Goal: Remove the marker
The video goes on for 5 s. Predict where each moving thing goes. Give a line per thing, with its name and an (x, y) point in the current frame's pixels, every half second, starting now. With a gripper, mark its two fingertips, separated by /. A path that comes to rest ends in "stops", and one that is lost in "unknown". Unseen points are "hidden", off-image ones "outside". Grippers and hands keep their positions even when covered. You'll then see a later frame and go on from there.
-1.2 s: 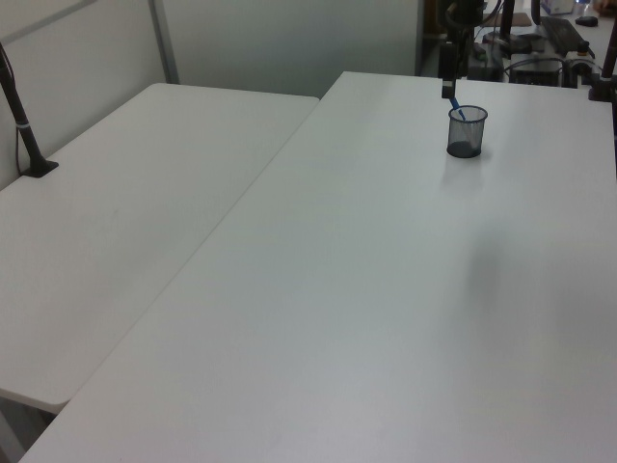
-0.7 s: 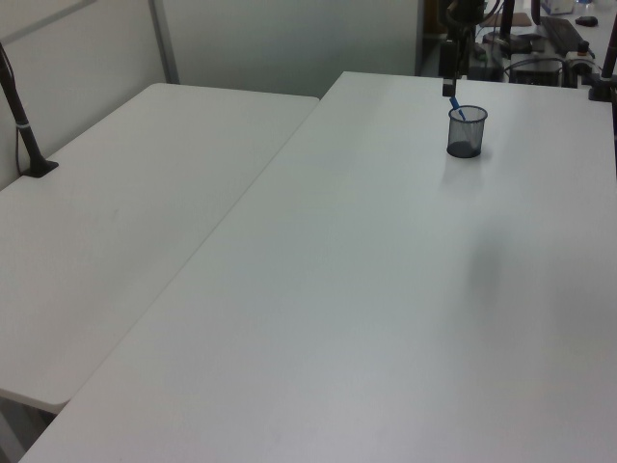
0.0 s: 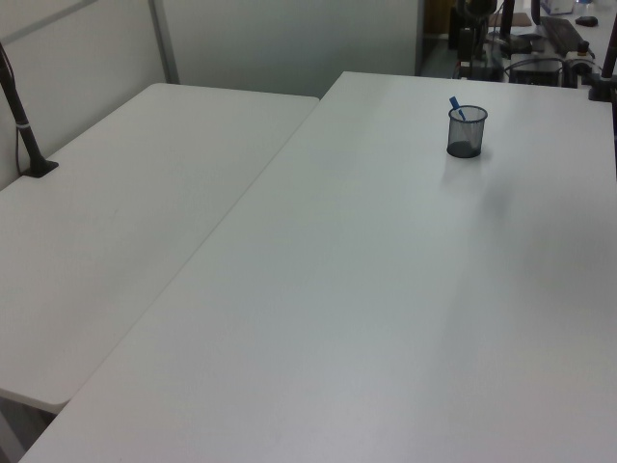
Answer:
blue and white marker: (465, 124) (465, 124) (465, 124) (466, 124) (466, 118) (471, 92) (469, 104) (462, 142) (459, 184) (456, 200) (456, 200)
gripper: (476, 60)/(466, 77) (472, 82)/(462, 97) (461, 96)/(453, 107) (456, 102)/(453, 107) (455, 101)/(453, 105) (458, 73)/(455, 76) (462, 59)/(459, 62) (441, 129)/(440, 132) (440, 168)/(438, 172) (430, 147)/(423, 165) (439, 93)/(429, 113)

